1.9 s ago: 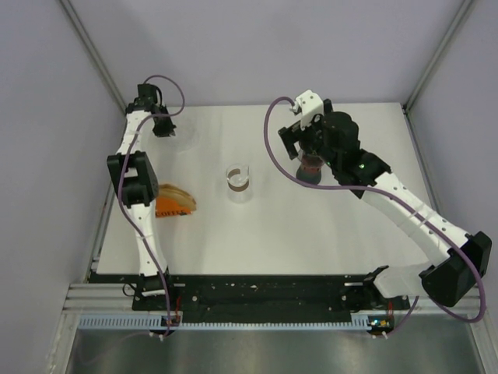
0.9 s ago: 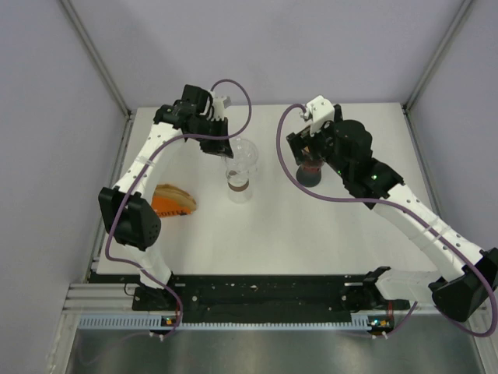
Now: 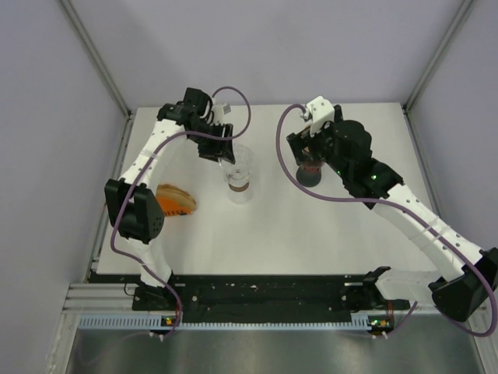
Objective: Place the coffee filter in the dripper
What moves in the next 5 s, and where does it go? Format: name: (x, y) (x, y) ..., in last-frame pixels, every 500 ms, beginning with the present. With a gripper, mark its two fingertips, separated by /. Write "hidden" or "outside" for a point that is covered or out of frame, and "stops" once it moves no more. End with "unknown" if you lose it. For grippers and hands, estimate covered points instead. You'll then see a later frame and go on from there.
brown paper coffee filter: (171, 196) (171, 196) (171, 196) (171, 196) (170, 194) (170, 194) (170, 194) (169, 195) (169, 193) (175, 190) (190, 193)
robot's left gripper: (221, 161)/(234, 162) (171, 138)/(193, 137) (128, 184)/(149, 177) (137, 190)/(145, 187) (143, 193)/(144, 192) (144, 191)/(144, 191) (145, 190)/(145, 190) (145, 191)/(145, 191) (143, 192)/(143, 192) (141, 194)/(151, 193) (144, 168)/(159, 169)
robot's right gripper: (292, 140)/(320, 122) (273, 143)/(294, 126) (197, 168)/(203, 157) (177, 192)/(180, 185) (177, 201)/(180, 195) (177, 197)/(178, 194) (176, 198)/(177, 196) (173, 206)/(173, 206) (175, 199)/(175, 198) (180, 187)/(180, 187) (208, 192)/(208, 191)

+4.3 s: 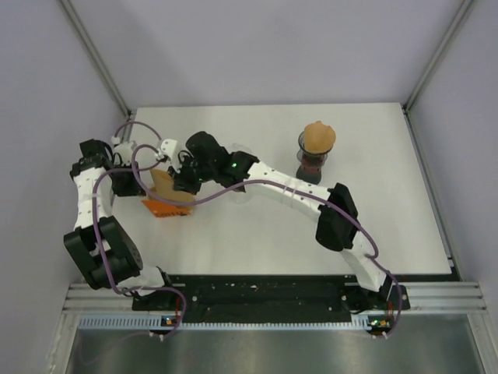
brown paper coffee filter: (170, 188) (185, 193) (190, 193) (190, 193) (193, 188) (190, 169) (177, 138) (167, 131) hidden (184, 131) (212, 140)
robot's left gripper: (144, 194)/(146, 194) (140, 180)/(156, 180) (175, 151)/(189, 162) (197, 172)/(205, 180) (201, 180)/(204, 184) (192, 162)/(192, 162) (163, 129)/(163, 129) (157, 124)/(157, 124) (160, 113)/(160, 113) (158, 108)/(158, 108) (168, 122)/(192, 132)
robot's right gripper: (174, 189)/(174, 189) (200, 191)/(200, 190) (210, 191)/(210, 190) (210, 191)/(210, 191) (211, 190)/(210, 190) (210, 196)/(210, 191) (207, 143)/(228, 123) (178, 123)/(195, 122) (167, 126)/(169, 127) (178, 124)/(178, 124) (219, 133)/(219, 133)

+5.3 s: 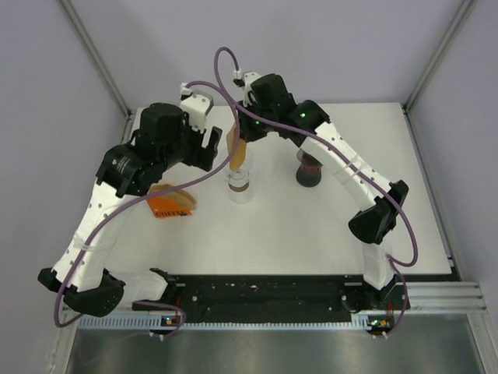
brown paper coffee filter: (236, 146) (240, 153) (234, 152) (235, 154) stops
robot's left gripper: (189, 139)/(216, 152) (218, 142)/(242, 152) (222, 142)/(222, 142) (219, 146)/(219, 146) (221, 154)/(221, 154) (225, 157)/(225, 157) (223, 157)/(223, 157) (214, 151)/(224, 152) (212, 159)/(221, 158) (214, 161)/(222, 161) (219, 161)/(222, 160)
robot's right gripper: (238, 134)/(238, 134) (240, 141)/(241, 141) (240, 144)/(240, 144) (243, 148)/(244, 148) (245, 148)/(250, 147) (252, 135)/(256, 134) (237, 155)/(237, 155) (235, 161)/(235, 161) (234, 165)/(235, 165) stops

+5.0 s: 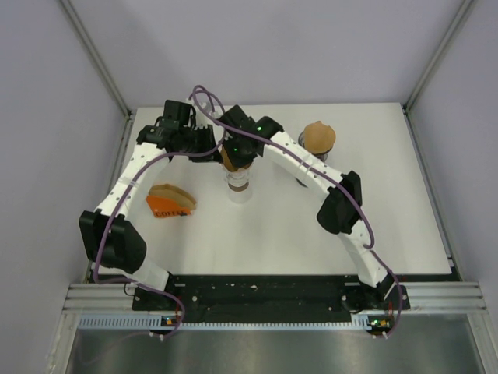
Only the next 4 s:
robot's left gripper: (219, 161)/(222, 160) (218, 158)/(220, 157) (215, 159)/(221, 159) (211, 156)/(223, 156) (185, 131)/(206, 131) (143, 141)/(167, 136) (154, 172)/(177, 169) (158, 173)/(181, 171) (158, 173)/(181, 171)
robot's right gripper: (235, 168)/(235, 168) (235, 165)/(235, 165) (235, 150)/(235, 149) (246, 135)/(246, 135) (269, 119)/(298, 110) (376, 127)/(408, 135) (367, 163)/(395, 171) (362, 172)/(389, 180) (360, 174)/(386, 182)

